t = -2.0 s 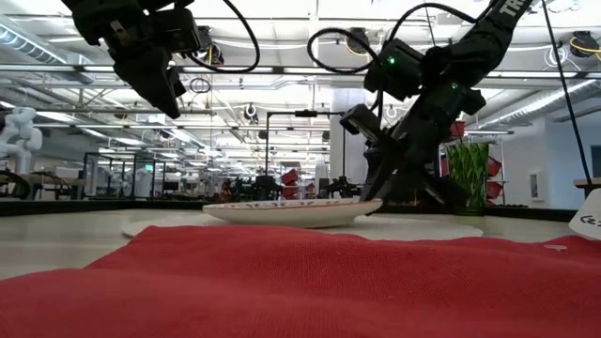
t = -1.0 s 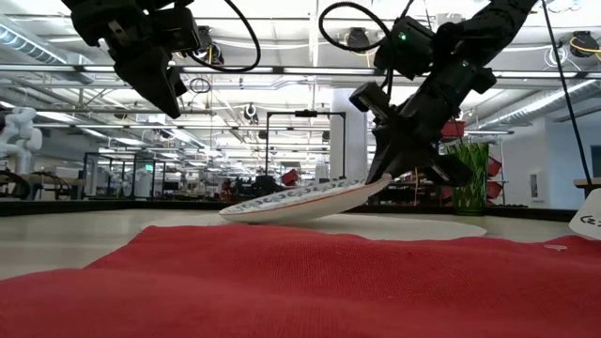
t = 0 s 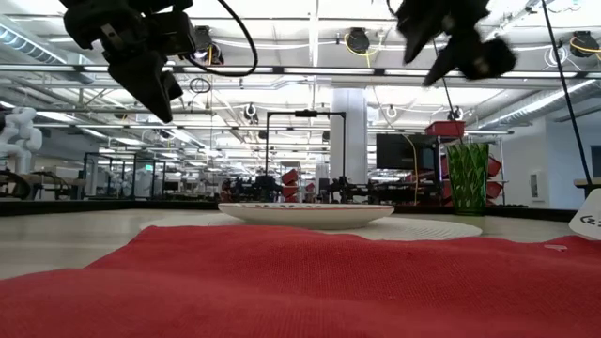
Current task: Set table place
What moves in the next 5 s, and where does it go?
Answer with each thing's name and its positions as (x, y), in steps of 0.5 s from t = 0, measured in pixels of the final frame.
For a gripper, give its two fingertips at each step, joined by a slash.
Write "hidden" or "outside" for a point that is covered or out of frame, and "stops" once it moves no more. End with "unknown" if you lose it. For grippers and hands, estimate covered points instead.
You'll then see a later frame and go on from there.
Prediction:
knife with pale handle: hidden hidden hidden hidden hidden hidden hidden hidden (441, 158) (424, 197) (425, 210)
robot's right gripper: (408, 67)/(425, 86) (499, 72)/(533, 87) outside outside outside outside outside outside (408, 161)/(410, 162) (405, 206)/(407, 207) (403, 214)/(405, 214)

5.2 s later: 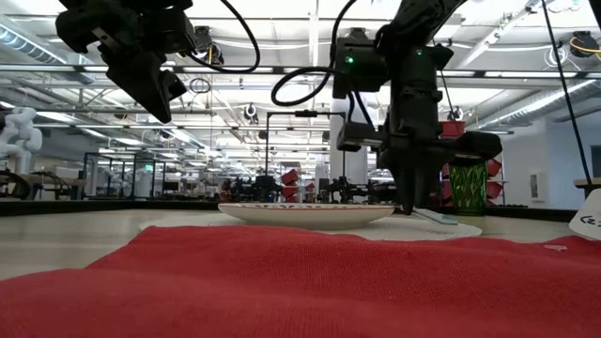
knife with pale handle: (425, 215) (416, 223) stops
spoon with teal handle: hidden hidden hidden hidden hidden hidden hidden hidden (593, 156) (494, 175) (452, 198)
robot's right gripper: (412, 215)/(414, 215) (405, 215)/(414, 215) (405, 191)/(414, 192) (575, 107)/(586, 107) outside outside outside outside outside (470, 172)/(471, 173) (418, 200)/(419, 200)

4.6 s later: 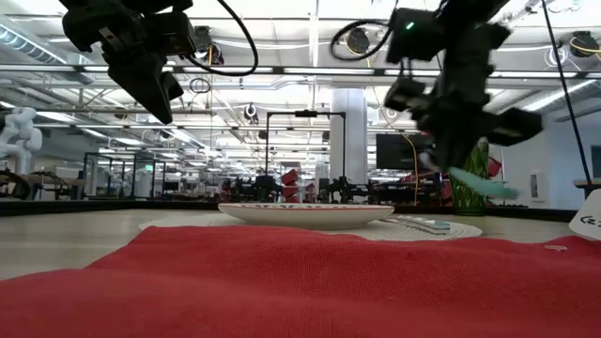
spoon with teal handle: (469, 179) (447, 203) (441, 208) (437, 212) (433, 217) (431, 219) (431, 219) (431, 219) (431, 219) (432, 219) (436, 219)
robot's right gripper: (449, 176)/(450, 176) (421, 203)/(422, 204) (422, 206)/(423, 206) (420, 206)/(422, 206) (417, 205)/(426, 207) (430, 186)/(435, 188) (426, 173)/(426, 173) (420, 185)/(421, 185) (417, 210)/(431, 210) (418, 218)/(428, 218) (418, 218)/(424, 218)

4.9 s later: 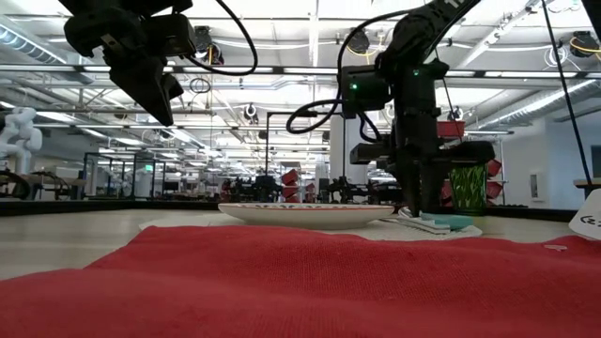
spoon with teal handle: (436, 219) (439, 219) (448, 219) (431, 204) (432, 204) (441, 209) (436, 212) (434, 215) stops
robot's right gripper: (418, 218)/(424, 218) (417, 218)/(424, 218) (426, 225)/(430, 224) (412, 208)/(413, 209) (414, 209)/(416, 209) (422, 214)/(423, 214) (416, 216)/(418, 216) (417, 216)/(420, 216) (413, 216)/(424, 216) (416, 175)/(428, 176) (411, 114)/(422, 117)

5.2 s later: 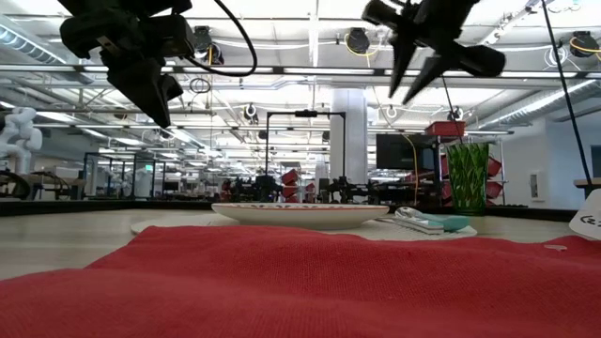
red cloth napkin: (310, 285) (310, 285) (310, 285) (310, 285) (310, 285) (310, 285) (310, 285) (311, 285) (312, 281) (286, 250) (216, 152)
robot's left gripper: (166, 126)/(166, 126) (125, 65)/(125, 65) (61, 18)/(61, 18) (137, 47)/(137, 47) (211, 82)/(209, 80) (295, 113)/(284, 87) (343, 220)/(340, 201) (360, 255)/(359, 244) (364, 286)/(366, 292) (354, 134)/(354, 134) (264, 18)/(264, 18)
robot's right gripper: (393, 100)/(403, 105) (371, 73)/(372, 74) (366, 59)/(366, 59) (393, 45)/(393, 45) (432, 39)/(432, 39) (489, 75)/(489, 75) (494, 66)/(494, 66) (501, 57)/(501, 57) (500, 57)/(500, 57) (503, 59)/(503, 59) (493, 72)/(493, 72)

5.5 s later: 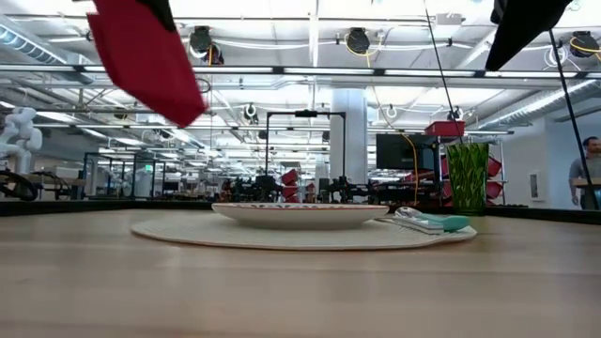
red cloth napkin: (146, 54) (149, 122) (152, 190) (138, 189) (127, 194) (125, 196) (123, 198) (123, 198) (122, 200) (120, 204) (116, 208)
robot's left gripper: (173, 32)/(173, 32) (166, 113)/(166, 113) (169, 165)/(169, 165) (157, 167)/(158, 167) (139, 175)/(149, 171) (111, 164)/(135, 155) (146, 111)/(135, 93) (138, 193)/(113, 198) (133, 225)/(109, 234) (133, 219)/(133, 219) (155, 196)/(155, 196)

